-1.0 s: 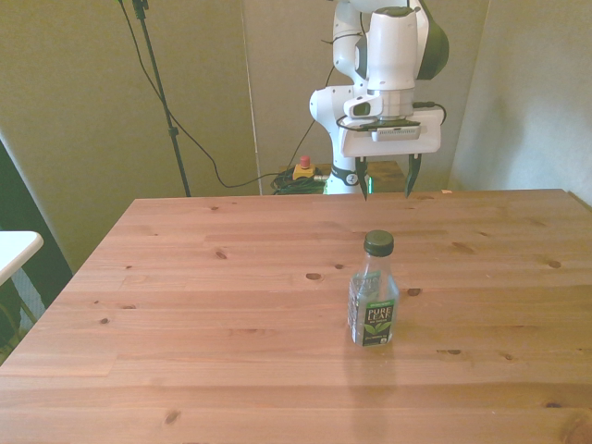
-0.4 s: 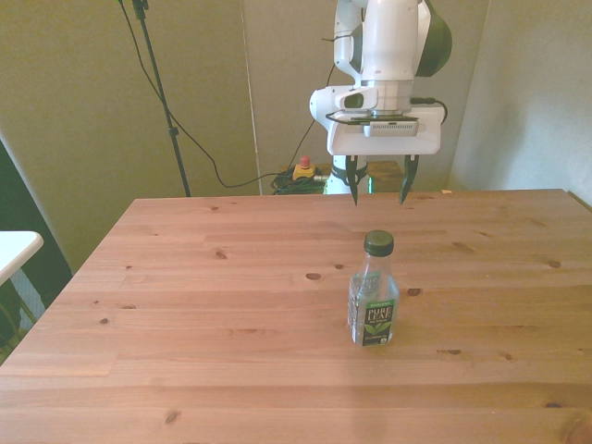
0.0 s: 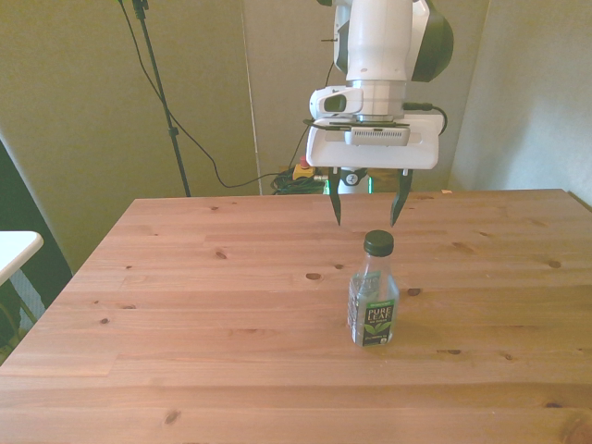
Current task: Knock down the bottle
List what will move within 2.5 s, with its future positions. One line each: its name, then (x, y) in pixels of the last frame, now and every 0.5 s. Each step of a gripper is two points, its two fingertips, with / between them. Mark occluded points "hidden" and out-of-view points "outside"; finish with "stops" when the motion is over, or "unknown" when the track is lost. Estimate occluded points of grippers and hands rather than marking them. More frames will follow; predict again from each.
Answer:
clear plastic bottle with green cap: (374, 296) (374, 296) (374, 296) (378, 302) (384, 323) (394, 359)
robot gripper: (339, 226)/(391, 227) (348, 249)/(392, 251) (364, 256)/(385, 257) (379, 260)/(383, 260) (384, 276)/(387, 276) (386, 320)/(389, 320)

